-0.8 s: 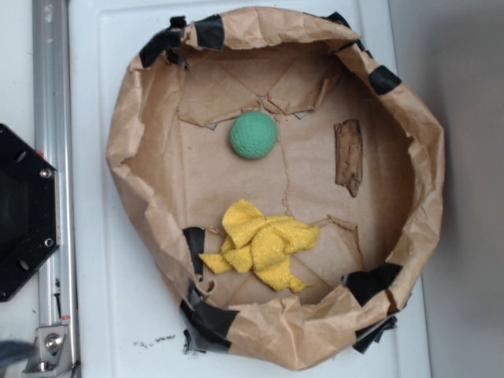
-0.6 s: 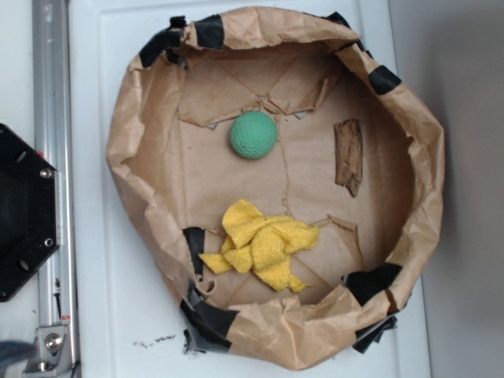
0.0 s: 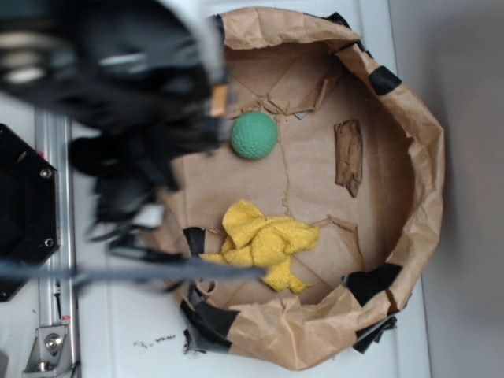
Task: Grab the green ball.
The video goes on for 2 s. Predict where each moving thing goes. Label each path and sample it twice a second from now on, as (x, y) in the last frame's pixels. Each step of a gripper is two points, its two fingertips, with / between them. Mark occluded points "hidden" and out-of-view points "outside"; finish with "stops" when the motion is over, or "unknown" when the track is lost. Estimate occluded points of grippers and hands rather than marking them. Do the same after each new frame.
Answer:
robot's right gripper: (163, 93)/(142, 195) (288, 107)/(263, 176) (269, 125)/(238, 176) (270, 129)/(250, 167) (273, 128)/(259, 171)

